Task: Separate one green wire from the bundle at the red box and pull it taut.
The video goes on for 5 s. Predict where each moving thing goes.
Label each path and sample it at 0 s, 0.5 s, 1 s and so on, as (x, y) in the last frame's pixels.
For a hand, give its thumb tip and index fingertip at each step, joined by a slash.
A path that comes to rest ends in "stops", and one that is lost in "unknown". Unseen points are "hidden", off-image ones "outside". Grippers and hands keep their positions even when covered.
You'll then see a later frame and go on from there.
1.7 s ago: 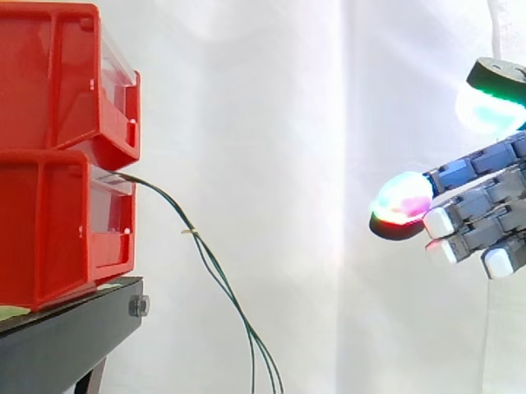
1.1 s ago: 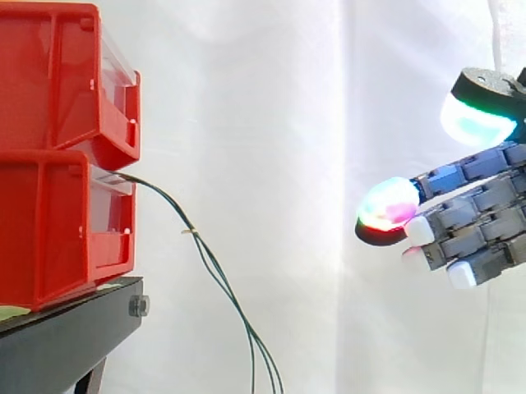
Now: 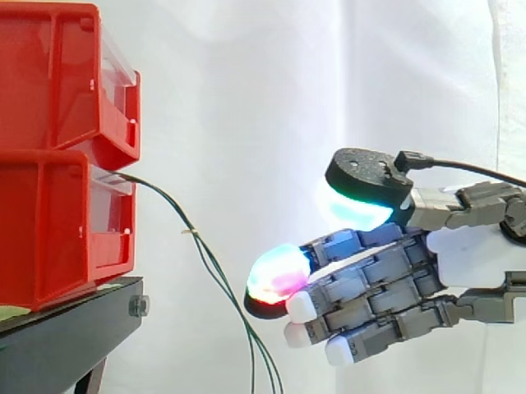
green wire: (220, 283) (221, 284) (226, 283) (243, 281) (243, 283) (246, 283) (273, 269) (283, 262) (283, 252) (290, 240) (297, 229)
green wire bundle: (225, 281) (226, 282) (230, 282) (246, 283) (247, 284) (250, 284) (284, 273) (298, 270) (302, 264) (311, 256) (318, 248)
five-fingered robot hand: (328, 207)/(257, 275) (288, 221)/(223, 293) (253, 222)/(192, 302) (241, 179)/(169, 273) (226, 165)/(146, 257) (220, 169)/(159, 251) (218, 158)/(172, 222) (215, 171)/(185, 214) (210, 178)/(190, 208) (206, 171)/(190, 197) (211, 168)/(198, 189)

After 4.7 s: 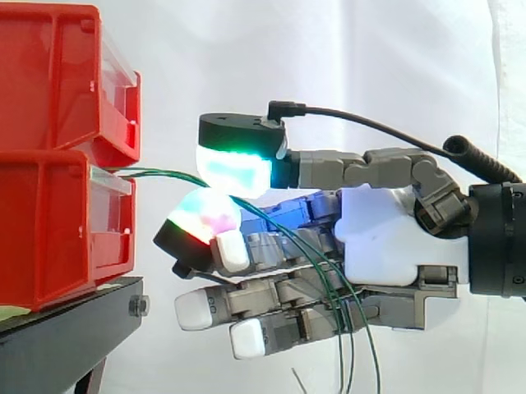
green wire: (294, 240) (299, 222) (304, 204) (306, 196) (310, 194) (312, 197) (314, 193) (315, 186) (317, 180) (319, 182) (321, 185)
green wire bundle: (313, 257) (322, 242) (331, 227) (334, 220) (340, 220) (343, 220) (346, 215) (349, 208) stops
five-fingered robot hand: (206, 176)/(192, 197) (213, 164)/(202, 184) (221, 152)/(212, 170) (223, 148)/(217, 166) (227, 128)/(224, 161) (232, 147)/(233, 166) (236, 148)/(239, 164) (239, 141)/(245, 159) (242, 135)/(250, 154) stops

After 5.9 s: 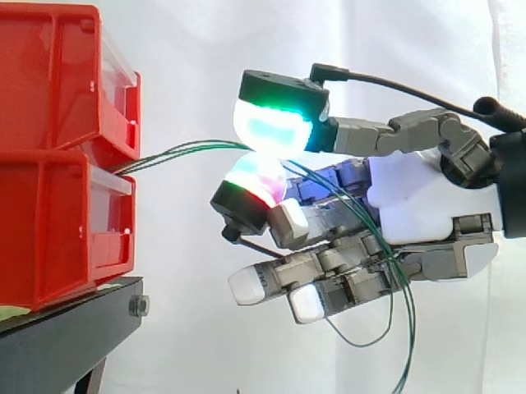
green wire: (321, 184) (321, 190) (321, 190) (313, 188) (307, 185) (309, 182) (311, 174) (319, 176) (317, 168) (311, 163) (309, 156)
green wire bundle: (354, 208) (353, 213) (353, 213) (346, 212) (338, 210) (345, 208) (342, 212) (353, 194) (353, 185) (348, 181) (345, 190)
five-fingered robot hand: (244, 136)/(255, 155) (247, 138)/(263, 158) (248, 132)/(263, 158) (243, 139)/(256, 159) (238, 143)/(248, 158) (242, 128)/(249, 158) (245, 150)/(259, 165) (251, 144)/(265, 158) (253, 112)/(264, 148) (247, 129)/(261, 144) (247, 126)/(259, 145)

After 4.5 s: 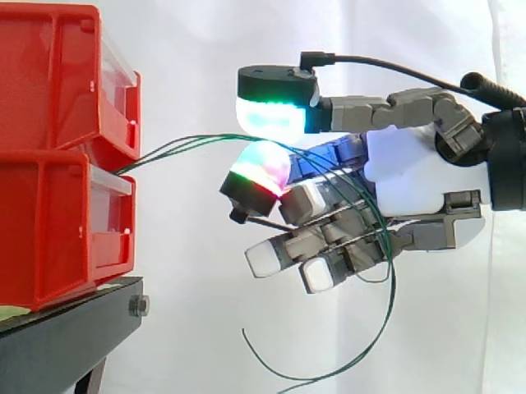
green wire: (311, 163) (309, 156) (321, 178) (326, 180) (326, 159) (327, 179) (327, 158) (326, 155) (325, 152) (325, 150) (331, 151)
green wire bundle: (348, 181) (345, 190) (360, 188) (368, 187) (362, 203) (369, 181) (374, 173) (370, 180) (367, 187) (364, 194) (371, 190)
five-fingered robot hand: (247, 129)/(261, 144) (247, 126)/(259, 145) (256, 120)/(266, 153) (257, 118)/(263, 148) (258, 128)/(263, 148) (256, 102)/(264, 143) (253, 120)/(265, 139) (255, 119)/(265, 139) (257, 119)/(264, 139) (261, 121)/(264, 140) (264, 120)/(270, 140)

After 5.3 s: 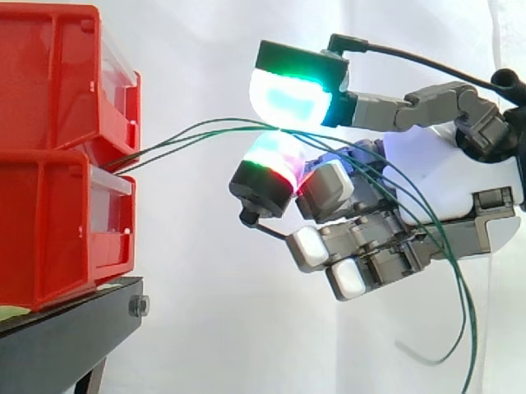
green wire: (337, 153) (325, 150) (321, 149) (321, 149) (321, 149) (321, 151) (321, 153) (322, 152) (324, 147) (325, 143) (325, 133)
green wire bundle: (381, 176) (371, 174) (372, 173) (372, 174) (370, 177) (371, 179) (374, 182) (375, 180) (377, 174) (378, 168) (380, 157)
five-fingered robot hand: (260, 107)/(275, 134) (258, 105)/(276, 134) (260, 100)/(270, 133) (262, 113)/(268, 134) (268, 123)/(269, 137) (267, 125)/(272, 139) (265, 125)/(276, 141) (267, 122)/(280, 140) (272, 119)/(285, 137) (277, 115)/(291, 133) (281, 107)/(296, 125)

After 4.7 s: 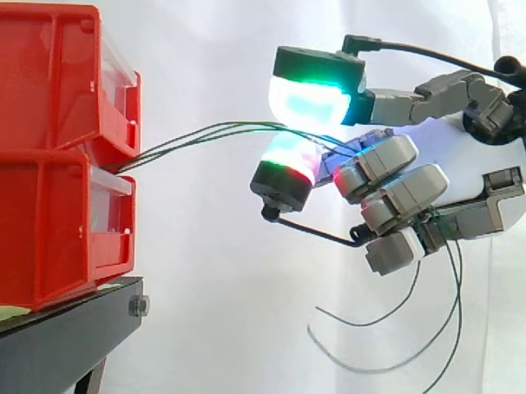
green wire: (325, 141) (325, 127) (324, 112) (325, 101) (328, 99) (328, 96) (327, 92) (330, 91) (336, 94) (340, 97) (341, 93)
green wire bundle: (378, 166) (382, 151) (386, 136) (390, 124) (392, 124) (389, 130) (386, 135) (384, 144) (372, 178) (383, 181) (382, 170)
five-fingered robot hand: (279, 113)/(293, 132) (283, 102)/(298, 120) (287, 92)/(303, 109) (290, 83)/(308, 99) (292, 85)/(311, 98) (292, 82)/(308, 98) (293, 74)/(302, 96) (295, 67)/(303, 95) (296, 68)/(307, 91) (296, 74)/(307, 90) (295, 69)/(306, 86)

